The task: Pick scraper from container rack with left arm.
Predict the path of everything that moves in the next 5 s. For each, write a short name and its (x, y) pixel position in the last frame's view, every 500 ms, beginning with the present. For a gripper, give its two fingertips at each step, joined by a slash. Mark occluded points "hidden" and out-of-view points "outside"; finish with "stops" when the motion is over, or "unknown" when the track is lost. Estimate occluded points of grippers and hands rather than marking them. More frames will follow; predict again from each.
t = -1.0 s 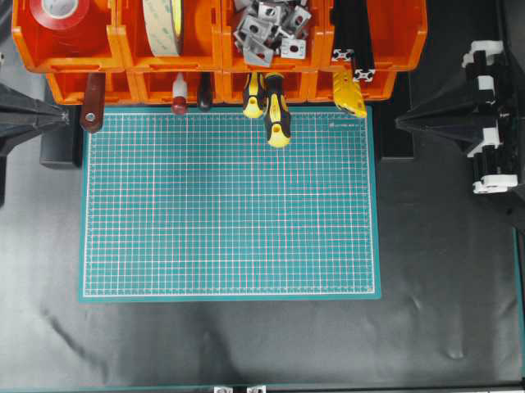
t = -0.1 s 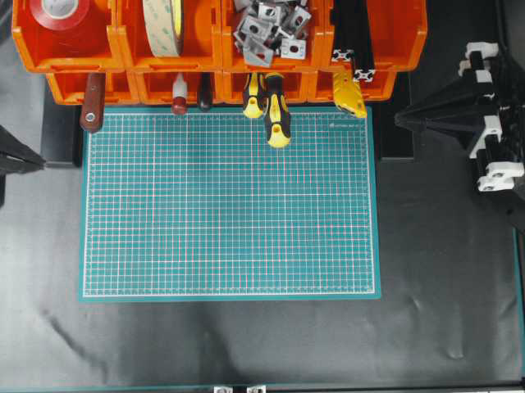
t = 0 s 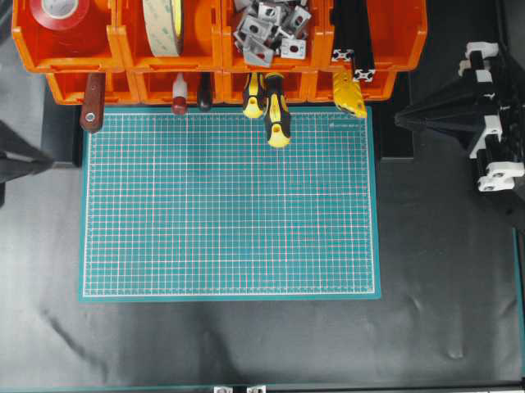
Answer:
scraper with wooden handle: (98, 67) (98, 67) (98, 67) (98, 67) (98, 67) (99, 67) (103, 65) (101, 99) (141, 176) (223, 200) (259, 188)
robot's left gripper: (54, 155)/(53, 161) (75, 120)/(77, 126) (82, 136)/(83, 141) (84, 112)/(95, 166) (84, 85)/(94, 142) (92, 85)/(101, 139) (102, 100)/(107, 127) (82, 127)/(88, 147) (104, 220)/(101, 237) (208, 235)/(201, 247) (253, 205)/(245, 217)
robot's right gripper: (398, 122)/(397, 114) (397, 136)/(395, 128) (396, 136)/(395, 128) (397, 136)/(396, 128) (399, 140)/(397, 132) (400, 145)/(398, 137) (400, 147)/(398, 138) (400, 147)/(398, 139) (404, 142)/(402, 133) (409, 141)/(407, 133) (413, 141)/(411, 133)

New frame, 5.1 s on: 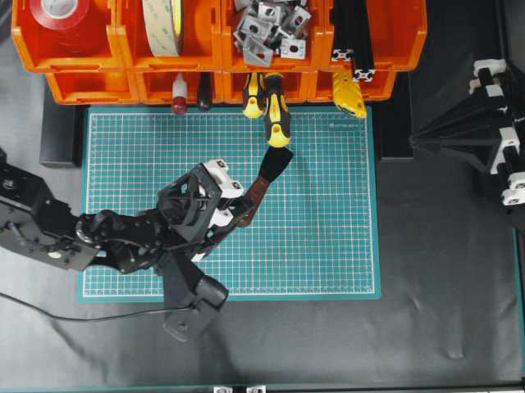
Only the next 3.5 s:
scraper with wooden handle: (263, 185) (263, 179) (260, 184) (257, 190) (253, 197) (250, 204) stops
robot's left gripper: (254, 205)/(245, 217) (255, 199)/(246, 211) (268, 183)/(243, 229) (221, 209)/(216, 265) (182, 195)/(185, 255) (86, 144)/(88, 212) (9, 89)/(5, 157) (4, 81)/(2, 148)
robot's right gripper: (413, 141)/(412, 133) (414, 141)/(412, 134) (413, 141)/(412, 133) (413, 141)/(411, 133) (416, 140)/(414, 132) (424, 137)/(423, 129) (428, 135)/(426, 127) (430, 133)/(428, 124)

